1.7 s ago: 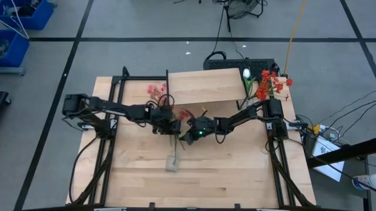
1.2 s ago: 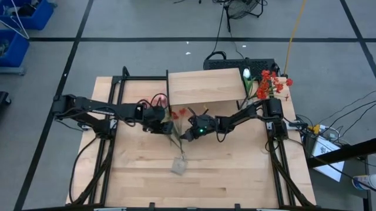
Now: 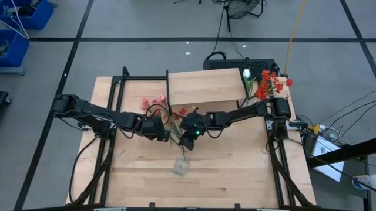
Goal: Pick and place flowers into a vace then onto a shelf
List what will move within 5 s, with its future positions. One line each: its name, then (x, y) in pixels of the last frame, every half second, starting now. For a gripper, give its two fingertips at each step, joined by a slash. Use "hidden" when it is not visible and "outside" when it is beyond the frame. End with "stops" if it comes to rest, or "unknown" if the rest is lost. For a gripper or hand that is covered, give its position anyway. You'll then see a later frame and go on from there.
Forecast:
clear glass vase: (181, 166) (181, 166) (181, 167) (182, 168) (184, 169) (185, 168) (185, 165) (180, 165) (173, 169) (175, 190) (176, 203)
robot's left gripper: (161, 137)/(165, 138) (171, 139)/(175, 141) (176, 145)/(180, 144) (177, 156)/(186, 155) (178, 163)/(186, 162) (177, 161)/(182, 162) (180, 158)/(185, 157) (182, 155)/(187, 155) (174, 160)/(182, 159) (172, 161)/(179, 161) (173, 170)/(177, 170)
robot's right gripper: (178, 144)/(179, 140) (184, 148)/(187, 145) (192, 152)/(194, 151) (193, 157)/(195, 157) (185, 161)/(187, 162) (183, 154)/(184, 156) (189, 157)/(191, 158) (187, 157)/(189, 157) (186, 156)/(187, 156) (191, 151)/(191, 152) (204, 149)/(204, 149)

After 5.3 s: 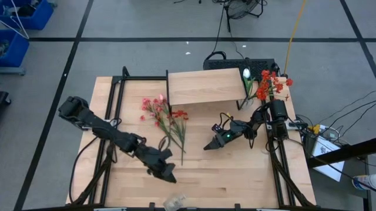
clear glass vase: (175, 203) (172, 200) (173, 201) (180, 199) (188, 186) (194, 169) (195, 160) (193, 158) (193, 156) (191, 157) (193, 155)
robot's left gripper: (172, 183)/(175, 183) (160, 190)/(171, 197) (166, 195)/(177, 200) (174, 198)/(185, 200) (181, 179)/(192, 180) (187, 163)/(196, 167) (187, 155)/(196, 161) (187, 152)/(196, 160) (188, 152)/(196, 161) (190, 151)/(197, 160) (191, 150)/(200, 159)
robot's right gripper: (204, 148)/(204, 149) (202, 147)/(203, 147) (205, 155)/(205, 155) (206, 156)/(206, 156) (206, 156)/(206, 156) (206, 156)/(206, 156) (204, 151)/(204, 151) (202, 152)/(203, 151) (198, 148)/(199, 147) (196, 154)/(197, 154) (200, 150)/(200, 150)

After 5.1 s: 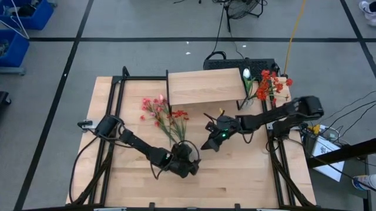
clear glass vase: (193, 155) (214, 141) hidden hidden hidden (222, 147) stops
red flower sprig: (179, 129) (179, 129) (179, 129) (179, 129) (179, 129) (179, 129) (179, 129) (179, 129) (179, 129) (181, 122) (183, 115)
robot's left gripper: (192, 150)/(201, 159) (197, 159)/(204, 168) (201, 159)/(207, 168) (200, 163)/(206, 171) (195, 161)/(201, 171) (185, 129)/(188, 141) (158, 114)/(156, 122) (149, 119)/(143, 127) (150, 123)/(144, 131) stops
robot's right gripper: (201, 149)/(201, 149) (218, 139)/(218, 138) (224, 146)/(224, 145) (224, 152)/(223, 147) (221, 143)/(223, 136) (203, 124)/(204, 118) (186, 126)/(188, 124) (177, 126)/(182, 125) (179, 129)/(184, 128) (180, 131)/(182, 130) (180, 117)/(180, 117)

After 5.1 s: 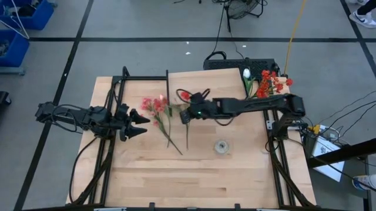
red flower sprig: (184, 113) (198, 105) (205, 113) (214, 119) (216, 118) (219, 118) (220, 117) (219, 119) (217, 122) (218, 120) (219, 118)
robot's left gripper: (151, 122)/(147, 131) (150, 117)/(149, 124) (150, 116)/(149, 122) stops
robot's right gripper: (184, 111)/(184, 111) (203, 106)/(203, 106) (212, 114)/(212, 114) (219, 119)/(219, 119) (224, 122)/(224, 122) (225, 120)/(225, 120) (225, 120)/(225, 120) (225, 120)/(225, 120) (221, 127)/(222, 126) (215, 134)/(220, 129) (220, 139)/(222, 136)

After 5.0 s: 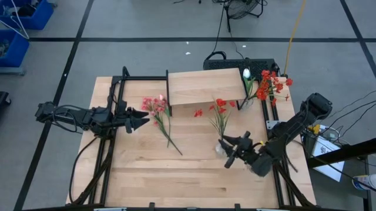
pink flower sprig: (159, 118) (159, 118) (159, 118) (159, 118) (159, 118) (159, 118) (157, 119) (156, 119) (166, 113) (184, 103) (203, 92)
robot's right gripper: (220, 139)/(222, 136) (210, 131)/(211, 126) (185, 118)/(186, 114) (161, 131)/(166, 127) (159, 135)/(164, 131) (161, 135)/(166, 131) (164, 136)/(169, 131) (166, 134)/(166, 134) (160, 122)/(160, 121) (172, 111)/(172, 111) (205, 118)/(205, 118)

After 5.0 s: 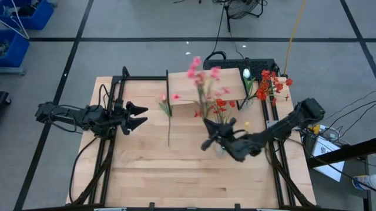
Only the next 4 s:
red flower sprig: (219, 118) (219, 118) (216, 120) (210, 125) (206, 126) (210, 123) stops
pink flower sprig: (203, 92) (217, 102) (221, 106) (221, 108) (219, 111) (220, 115) (221, 120) (218, 122) (216, 121)
robot's left gripper: (149, 110)/(148, 119) (148, 106)/(148, 113) (147, 104)/(148, 110) stops
robot's right gripper: (205, 118)/(205, 118) (219, 126)/(219, 126) (222, 127)/(222, 127) (221, 129)/(221, 129) (218, 136)/(218, 135) (217, 140)/(220, 136) (218, 141)/(222, 137) (223, 144)/(226, 140) (225, 143)/(228, 140)

